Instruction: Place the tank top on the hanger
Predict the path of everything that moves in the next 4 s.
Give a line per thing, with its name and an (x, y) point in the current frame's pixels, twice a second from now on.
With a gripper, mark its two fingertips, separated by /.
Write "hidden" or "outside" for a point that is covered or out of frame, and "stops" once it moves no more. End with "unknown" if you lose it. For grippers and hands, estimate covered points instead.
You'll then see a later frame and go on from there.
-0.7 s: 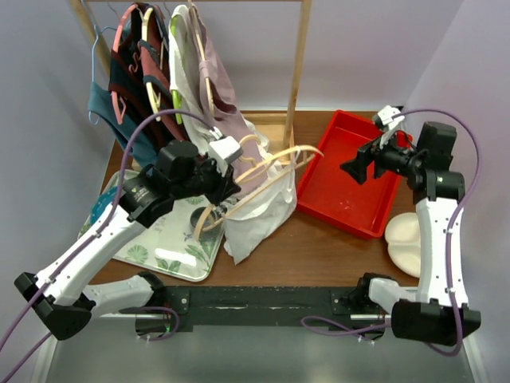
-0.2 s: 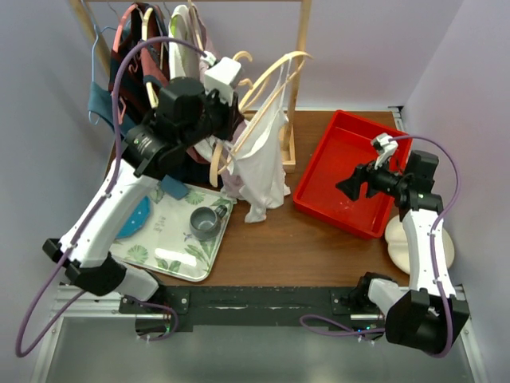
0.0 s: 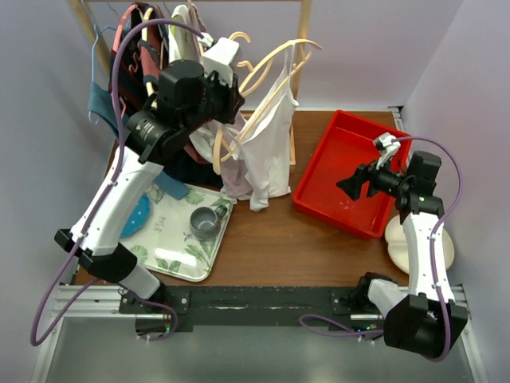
wooden hanger: (261, 97) (238, 109) (248, 85) (251, 62) (250, 48) (251, 45) (245, 50) (250, 50) (250, 52)
white tank top: (267, 140) (253, 150) (259, 135) (263, 116) (261, 102) (260, 97) (259, 99) (256, 104) (254, 106)
robot's left gripper: (238, 96)/(241, 98) (221, 113)/(224, 115) (228, 84)/(231, 85) (236, 57)/(240, 58) (234, 36)/(237, 36) (239, 39)/(243, 39) (236, 40)/(243, 41) (222, 41)/(244, 44) (169, 93)/(202, 107)
robot's right gripper: (337, 182)/(354, 172) (337, 182)/(354, 172) (337, 182)/(354, 172) (337, 183)/(354, 172) (336, 184)/(352, 173) (336, 185)/(352, 174) (336, 185)/(352, 174) (335, 188)/(352, 176) (358, 160)/(386, 149)

